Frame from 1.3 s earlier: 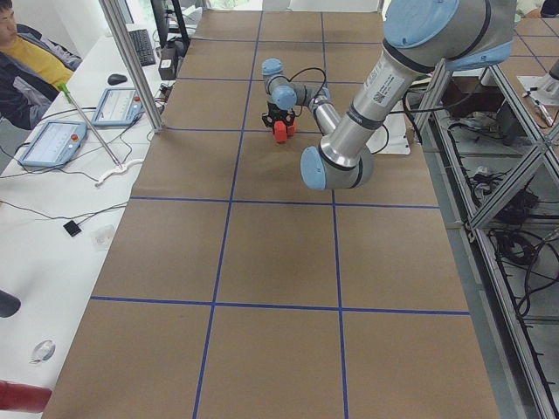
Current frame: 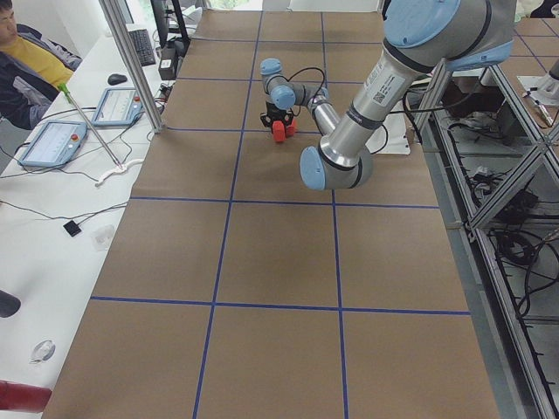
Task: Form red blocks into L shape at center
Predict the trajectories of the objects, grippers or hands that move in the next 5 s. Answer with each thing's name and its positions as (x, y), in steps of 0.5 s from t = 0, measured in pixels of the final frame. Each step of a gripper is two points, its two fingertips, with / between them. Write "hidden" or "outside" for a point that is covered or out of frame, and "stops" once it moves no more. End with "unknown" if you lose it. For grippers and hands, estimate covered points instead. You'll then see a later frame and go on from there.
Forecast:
robot's left gripper: (273, 133)/(285, 132) (274, 134)/(285, 133) (274, 135)/(285, 134) (273, 134)/(284, 133) (271, 133)/(282, 133) (271, 133)/(282, 133) (272, 134)/(283, 133) (272, 134)/(283, 133) (271, 133)/(284, 132) (267, 127)/(286, 127) (244, 138)/(265, 137)

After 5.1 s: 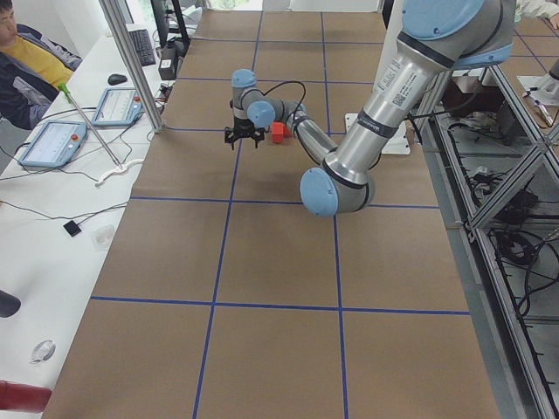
robot's left gripper: (234, 149)/(255, 148) (210, 238)/(233, 224) (216, 309)/(232, 280) (244, 319)/(252, 285) (247, 321)/(254, 287) (248, 320)/(255, 287) (249, 312)/(258, 281) stops

